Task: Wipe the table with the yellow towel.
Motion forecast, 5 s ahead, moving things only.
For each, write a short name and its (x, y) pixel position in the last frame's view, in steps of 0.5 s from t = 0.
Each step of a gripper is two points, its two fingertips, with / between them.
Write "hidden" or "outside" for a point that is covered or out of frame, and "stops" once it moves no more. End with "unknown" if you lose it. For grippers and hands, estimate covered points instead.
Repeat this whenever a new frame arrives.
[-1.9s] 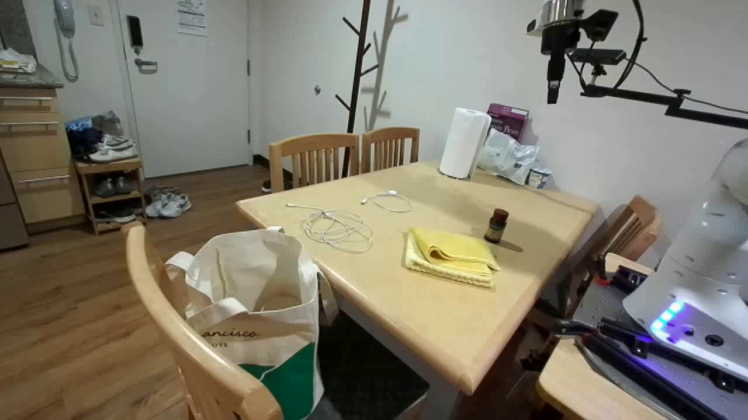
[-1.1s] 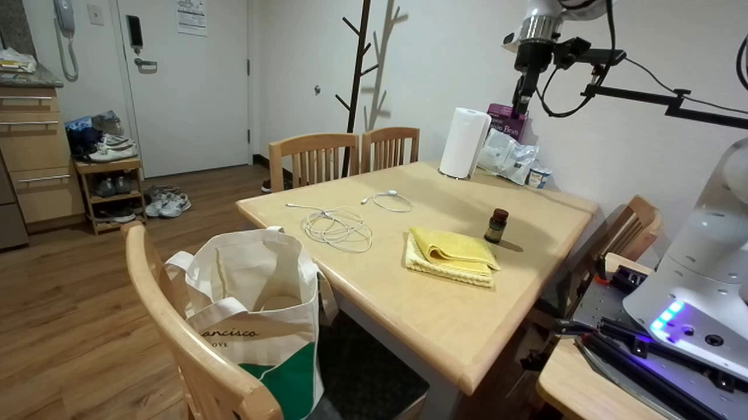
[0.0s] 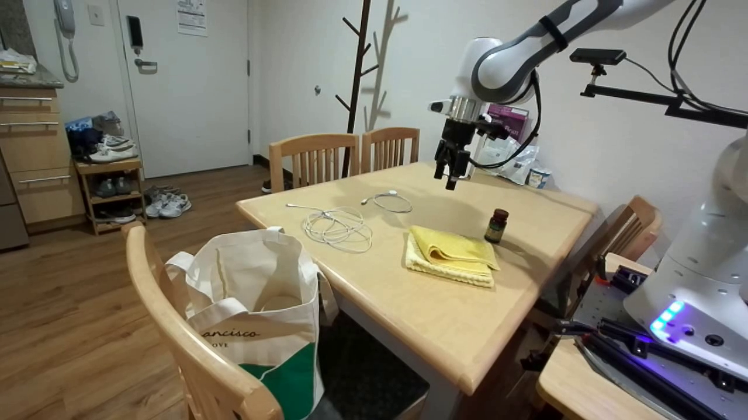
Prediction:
yellow towel: (451, 257) (451, 257) (451, 257) (451, 257) (451, 257) (446, 252) (426, 235) (432, 236) (443, 240) stops
small brown bottle: (496, 226) (496, 226) (496, 226) (496, 226) (496, 226) (496, 226) (496, 226) (499, 228) (503, 229) (507, 231) (512, 233)
gripper: (438, 179)/(449, 189) (442, 199)/(453, 209) (442, 216)/(450, 228) (449, 235)/(460, 251) (448, 246)/(458, 260) (443, 247)/(447, 253) (424, 233)/(424, 234) (411, 220)/(411, 221) (430, 231)/(430, 232) (464, 249)/(464, 249) (467, 251)/(467, 252)

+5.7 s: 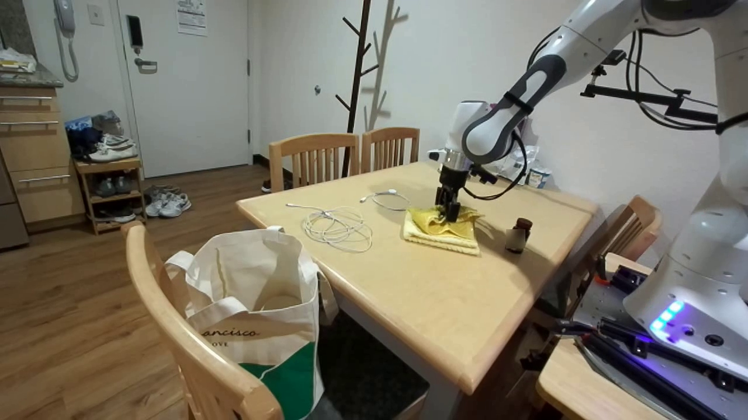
yellow towel: (442, 230) (439, 219) (432, 221) (425, 233) (427, 227) (449, 212) (437, 223) (428, 239) stops
gripper: (441, 223)/(442, 224) (440, 205)/(440, 206) (431, 220)/(431, 221) (419, 239)/(419, 240) (424, 228)/(425, 229) (452, 213)/(452, 214) (439, 224)/(439, 224) (429, 243)/(430, 243) (430, 241)/(430, 242) (428, 224)/(430, 227) (438, 163)/(443, 169)

